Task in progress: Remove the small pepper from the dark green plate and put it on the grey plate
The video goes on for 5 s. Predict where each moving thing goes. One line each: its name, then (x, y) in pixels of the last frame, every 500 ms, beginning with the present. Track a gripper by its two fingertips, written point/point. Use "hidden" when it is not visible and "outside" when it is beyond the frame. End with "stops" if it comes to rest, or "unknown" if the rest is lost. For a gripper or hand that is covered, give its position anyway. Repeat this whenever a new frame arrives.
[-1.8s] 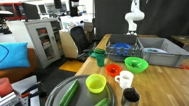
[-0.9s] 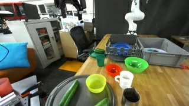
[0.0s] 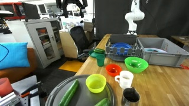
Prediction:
gripper: (83, 18)/(68, 18) (88, 21)/(75, 22) (90, 26)/(79, 27) (90, 25)/(79, 27) (93, 26)/(85, 29) (94, 32)/(90, 37) (94, 34)/(90, 39) (97, 35)/(92, 40) (96, 43)/(90, 47) (98, 46)/(92, 49) (96, 47)/(90, 51)

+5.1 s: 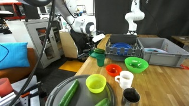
gripper: (96, 47)/(90, 51) (96, 49)/(90, 53) (97, 51)/(92, 54) (98, 50)/(93, 54) (97, 49)/(93, 53) (97, 51)/(93, 54) (96, 51)/(93, 54) (94, 46)/(89, 49) (94, 48)/(91, 52) (97, 49)/(94, 53) (98, 50)/(95, 54)

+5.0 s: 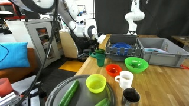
small green pepper: (99, 52) (99, 52) (99, 52) (100, 52) (100, 51) (97, 48) (90, 43) (82, 44) (79, 47) (79, 48) (72, 61)
gripper: (98, 50)/(95, 54) (98, 50)/(95, 54) (97, 50)/(96, 53) (97, 51)/(96, 52) (99, 50)/(98, 51) (96, 43)/(95, 44) (92, 39)/(90, 40) (83, 42)/(81, 43) (81, 44)/(78, 45) (81, 46)/(78, 46) (77, 58)/(74, 58)

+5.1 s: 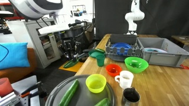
small green pepper: (71, 63) (61, 78) (65, 86) (65, 88) (69, 89) (77, 99) (81, 103) (82, 105) (81, 105) (81, 102) (81, 100)
gripper: (76, 60)/(73, 61) (67, 74)/(65, 73) (72, 83)/(71, 81) (72, 86)/(71, 84) (74, 87)/(72, 84) (83, 97)/(81, 94) (86, 103)/(84, 100) outside/(84, 100) outside/(79, 98) outside/(75, 93) (82, 90)/(76, 79)

